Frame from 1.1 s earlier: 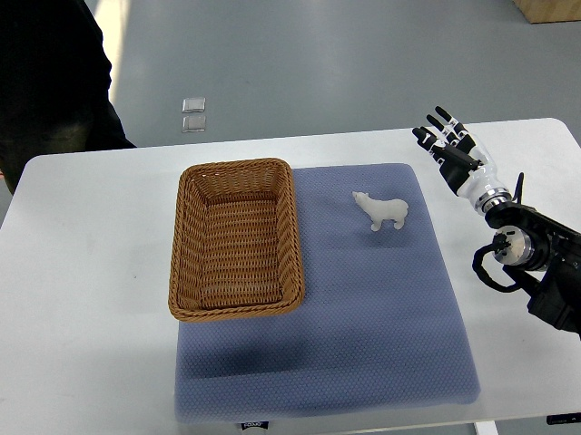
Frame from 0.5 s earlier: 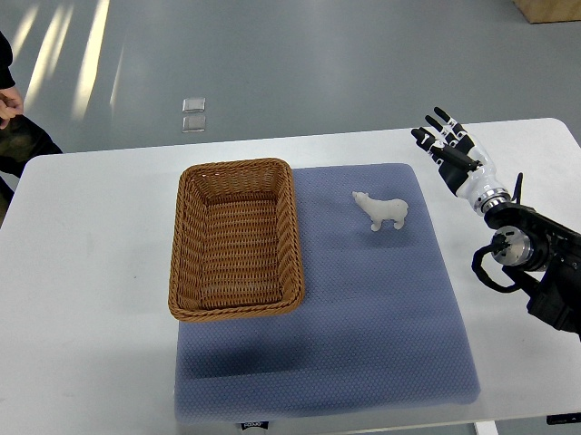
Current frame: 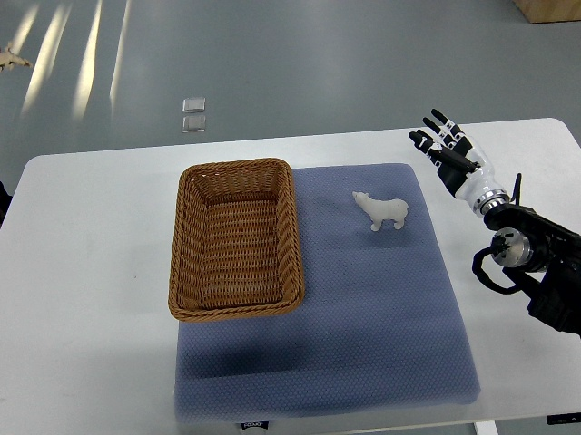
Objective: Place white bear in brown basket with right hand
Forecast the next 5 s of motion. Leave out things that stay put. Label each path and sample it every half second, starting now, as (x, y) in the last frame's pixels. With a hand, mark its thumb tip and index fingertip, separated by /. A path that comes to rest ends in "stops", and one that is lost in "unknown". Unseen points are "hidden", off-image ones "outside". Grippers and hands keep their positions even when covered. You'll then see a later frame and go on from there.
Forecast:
white toy bear: (382, 210) (382, 210) (382, 210) (382, 210) (382, 210) (382, 210) (382, 210) (381, 206) (336, 185) (280, 161) (225, 196)
right robot hand: (416, 143)/(433, 111) (412, 139)/(430, 105) (399, 140)/(415, 97) (372, 179)/(364, 116) (379, 204)/(361, 146) (387, 229)/(358, 176) (386, 229)/(361, 189) (384, 220)/(369, 190) (341, 199)/(326, 171) (289, 174)/(271, 146) (245, 200)/(207, 172)

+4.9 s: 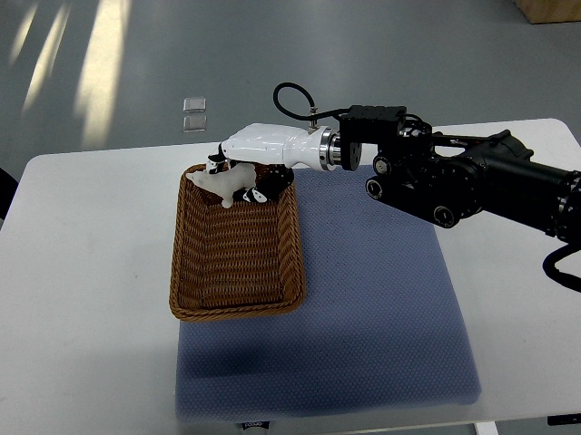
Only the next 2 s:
white toy bear: (225, 183) (226, 247) (249, 285) stops
right robot hand: (244, 196)/(210, 169) (247, 217)/(195, 181) (261, 198)/(207, 140) (333, 152)/(329, 104) (376, 125)/(403, 82)

